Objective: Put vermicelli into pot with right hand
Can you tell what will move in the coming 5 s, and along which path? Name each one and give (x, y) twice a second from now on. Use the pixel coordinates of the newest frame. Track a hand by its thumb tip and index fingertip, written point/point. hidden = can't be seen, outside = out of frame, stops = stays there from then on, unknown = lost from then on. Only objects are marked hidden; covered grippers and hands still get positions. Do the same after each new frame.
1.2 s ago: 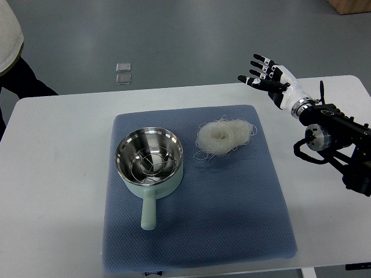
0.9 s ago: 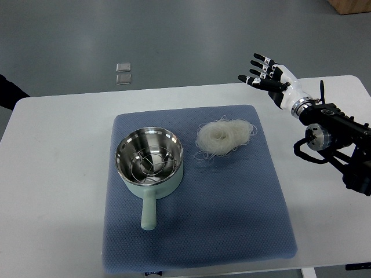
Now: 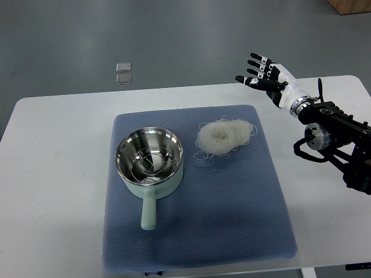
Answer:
white vermicelli bundle: (224, 137) (224, 137) (224, 137) (224, 137) (224, 137) (222, 137) (219, 130) (216, 123) (166, 106) (140, 132) (146, 154)
white and black robot hand: (236, 78)/(251, 54) (228, 91)/(233, 59) (221, 119)/(205, 81) (225, 141)/(199, 109) (232, 141)/(206, 110) (236, 152)/(207, 125) (229, 143)/(208, 117) (222, 134)/(209, 109) (177, 118)/(159, 89) (151, 143)/(130, 113) (162, 152)/(126, 122)

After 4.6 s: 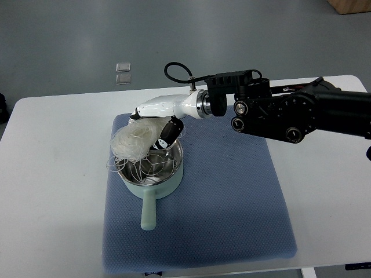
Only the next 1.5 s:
white vermicelli bundle: (141, 137) (148, 159) stops
white and black robot hand: (152, 148)/(130, 119) (164, 153)/(125, 123) (171, 92)/(160, 47) (216, 65)/(232, 43)

